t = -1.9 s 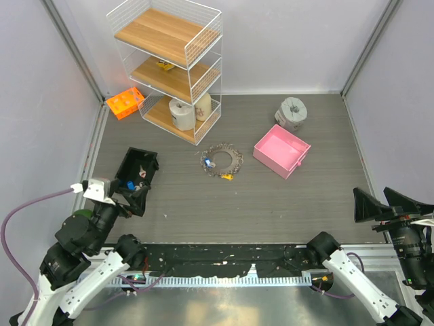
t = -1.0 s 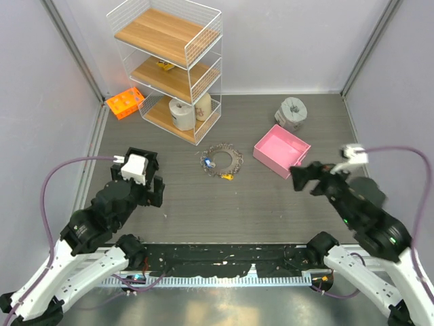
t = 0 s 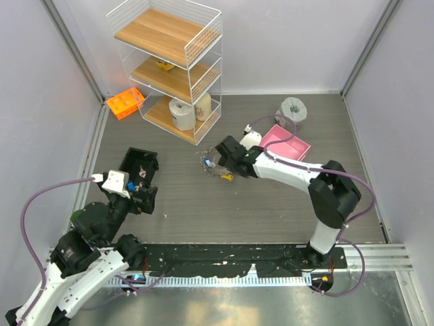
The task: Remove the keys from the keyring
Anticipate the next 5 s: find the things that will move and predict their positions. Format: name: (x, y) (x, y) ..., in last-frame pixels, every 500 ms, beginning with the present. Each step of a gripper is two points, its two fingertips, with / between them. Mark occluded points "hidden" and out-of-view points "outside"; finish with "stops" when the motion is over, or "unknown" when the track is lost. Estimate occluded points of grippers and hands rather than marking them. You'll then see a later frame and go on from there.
large metal keyring: (222, 160) (219, 161) (224, 165) (233, 168) (237, 169) (236, 169) (237, 170) (235, 169) (230, 169) (228, 178) (229, 185)
yellow key: (227, 177) (225, 176) (224, 176) (233, 184) (232, 183) (232, 184) (231, 186) (228, 184) (223, 186) (220, 193) (220, 201)
blue key: (210, 163) (209, 162) (212, 168) (220, 182) (231, 187) (229, 189) (223, 190) hidden hidden hidden hidden
robot's left gripper: (130, 179)/(157, 186) (128, 180)/(155, 186) (133, 180)/(159, 187) (174, 188)/(194, 196) (191, 179)/(208, 195) (208, 174)/(218, 196) (223, 170)/(229, 186) (227, 176)/(227, 177) (218, 178)/(219, 178) (214, 184)/(214, 185) (216, 191)/(216, 192)
robot's right gripper: (226, 162)/(241, 169) (226, 170)/(233, 174) (232, 170)/(236, 172) (240, 162)/(244, 164) (243, 164)/(246, 167) (243, 166)/(246, 168) (242, 167)/(246, 169) (239, 164)/(250, 171) (242, 180)/(259, 171) (249, 201)/(257, 173) (236, 211)/(236, 183)

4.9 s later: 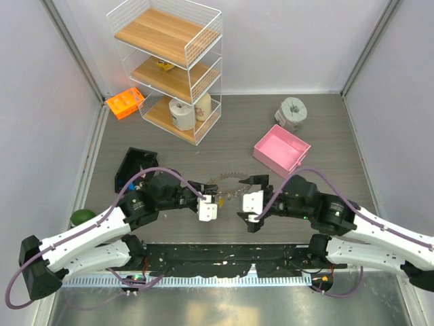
large metal keyring: (229, 185) (231, 187) (236, 183) (237, 175) (232, 175) (230, 177) (226, 187) (225, 190) (207, 195) (221, 188) (213, 195)
yellow key: (220, 201) (220, 201) (226, 195) (229, 186) (224, 182) (220, 180) (212, 189) (209, 191) (206, 178) (205, 180) (205, 190)
blue key: hidden hidden (216, 189) (220, 179) (215, 175) (213, 176) hidden (212, 194) (181, 200) (199, 200) (194, 207)
robot's left gripper: (216, 190)/(216, 191) (216, 194)/(216, 195) (198, 169)/(209, 192) (211, 185)/(222, 198) (217, 177)/(227, 190) (227, 181)/(227, 182) (214, 199)/(214, 199) (208, 196)/(208, 196) (206, 183)/(206, 183) (202, 184)/(202, 184) (202, 193)/(203, 194)
robot's right gripper: (239, 211)/(240, 182) (235, 195)/(235, 193) (244, 189)/(244, 186) (243, 183)/(244, 180) (238, 182)/(240, 179) (236, 184)/(238, 180) (236, 197)/(237, 195) (233, 196)/(235, 193) (233, 199)/(238, 191) (234, 202)/(242, 186) (224, 201)/(228, 187)

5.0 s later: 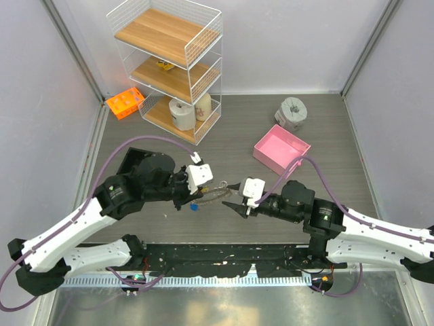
large metal keyring: (212, 195) (212, 209) (209, 210) (209, 203) (208, 202) (204, 210) (205, 215) (206, 215) (206, 213) (204, 214) (201, 218)
yellow key: (205, 190) (205, 202) (205, 202) (205, 194) (203, 191) (199, 197) (200, 199) (201, 202) (201, 205) stops
blue key: (194, 207) (197, 221) (196, 225) (196, 219) (195, 214) (187, 212) hidden hidden hidden hidden (181, 221)
robot's left gripper: (202, 193)/(203, 194) (204, 207)/(204, 207) (204, 208)/(204, 209) (205, 202)/(205, 203) (197, 200)/(197, 200) (194, 206)/(194, 206) (196, 207)/(196, 207) (197, 210)/(198, 211) (198, 214)/(198, 214) (197, 217)/(198, 218) (195, 214)/(196, 214)
robot's right gripper: (223, 201)/(227, 187) (215, 204)/(216, 191) (211, 209)/(211, 197) (218, 204)/(219, 196) (214, 208)/(216, 200) (207, 208)/(209, 199) (202, 215)/(203, 206) (201, 213)/(203, 203) (201, 212)/(203, 202) (200, 209)/(201, 204) (199, 212)/(199, 211)

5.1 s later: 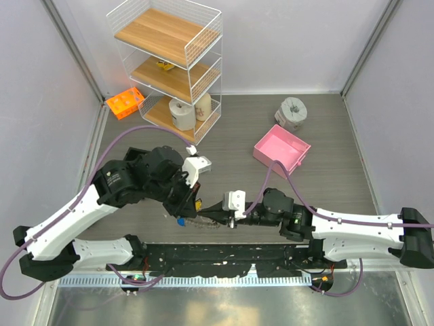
large metal keyring: (200, 219) (205, 224) (205, 213) (203, 213) (202, 210) (201, 207) (199, 211) (202, 211) (205, 214) (208, 217) (214, 223)
yellow key: (198, 204) (199, 206) (197, 202) (197, 202) (197, 202) (197, 202) (197, 203) (199, 206) (200, 208) (202, 208) (205, 213)
blue key: (181, 221) (186, 225) hidden hidden hidden (193, 225) (190, 228) (196, 230) (199, 232) (196, 232) (201, 238)
robot's left gripper: (195, 213)/(195, 213) (196, 215)/(196, 215) (195, 212)/(196, 212) (195, 210)/(196, 210) (195, 210)/(195, 211) (196, 212)/(196, 212) (197, 213)/(197, 213) (198, 215)/(199, 215) (200, 218)/(201, 218) (201, 214)/(202, 215) (203, 222)/(204, 223)
robot's right gripper: (199, 213)/(199, 212) (204, 225)/(204, 217) (207, 228)/(207, 217) (201, 220)/(202, 213) (199, 211)/(202, 204) (197, 212)/(201, 204) (197, 212)/(201, 204) (198, 211)/(201, 204) (201, 209)/(201, 208) (206, 213)/(206, 213) (210, 222)/(210, 222)

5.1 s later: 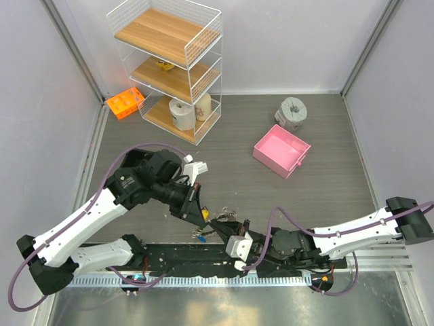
large metal keyring: (215, 224) (218, 223) (222, 222) (233, 209) (229, 214) (236, 200) (244, 183) (236, 181) (232, 180) (227, 186) (226, 202)
yellow key: (205, 213) (204, 209) (197, 199) hidden (141, 173) (142, 171) (142, 170) (142, 170) (142, 170) (142, 170) hidden
blue key: (201, 238) (203, 243) (202, 239) (216, 228) hidden (222, 204) (230, 195) (219, 189) (212, 186) (207, 183) hidden
robot's left gripper: (204, 223)/(204, 223) (210, 225)/(210, 225) (185, 199)/(186, 199) (133, 170)/(134, 170) (134, 159)/(157, 152) (191, 173)/(206, 186) (209, 174)/(219, 201) (216, 170)/(226, 195) (222, 175)/(225, 181) (216, 181)/(217, 184) (212, 207)/(212, 211)
robot's right gripper: (210, 223)/(210, 222) (211, 221)/(212, 221) (225, 213)/(225, 213) (230, 212)/(230, 212) (237, 205)/(237, 205) (245, 187)/(245, 187) (245, 174)/(245, 174) (236, 171)/(236, 171) (237, 171)/(237, 171) (242, 188)/(257, 168) (238, 209)/(248, 177)

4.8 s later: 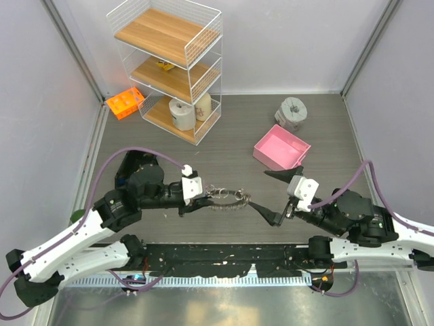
large metal keyring: (227, 198) (224, 208) (226, 212) (230, 201) (232, 184) (230, 175) (227, 173) (227, 176) (221, 189) (217, 199) (215, 202)
blue key: hidden hidden (207, 211) (217, 200) (223, 186) (224, 181) (221, 182) (215, 180) (207, 188) (206, 191) (207, 194)
robot's left gripper: (213, 198)/(213, 202) (212, 211)/(212, 214) (210, 212)/(210, 216) (201, 194)/(205, 222) (203, 187)/(211, 209) (216, 174)/(226, 195) (222, 173)/(227, 184) (222, 179)/(223, 179) (210, 190)/(210, 191) (206, 193)/(206, 193) (205, 201)/(205, 201)
robot's right gripper: (248, 202)/(262, 173) (220, 219)/(224, 188) (217, 209)/(218, 202) (222, 201)/(223, 194) (229, 179)/(233, 172) (228, 175)/(231, 168) (225, 174)/(228, 167) (225, 174)/(229, 167) (221, 185)/(224, 178) (225, 204)/(230, 187) (224, 205)/(228, 192)

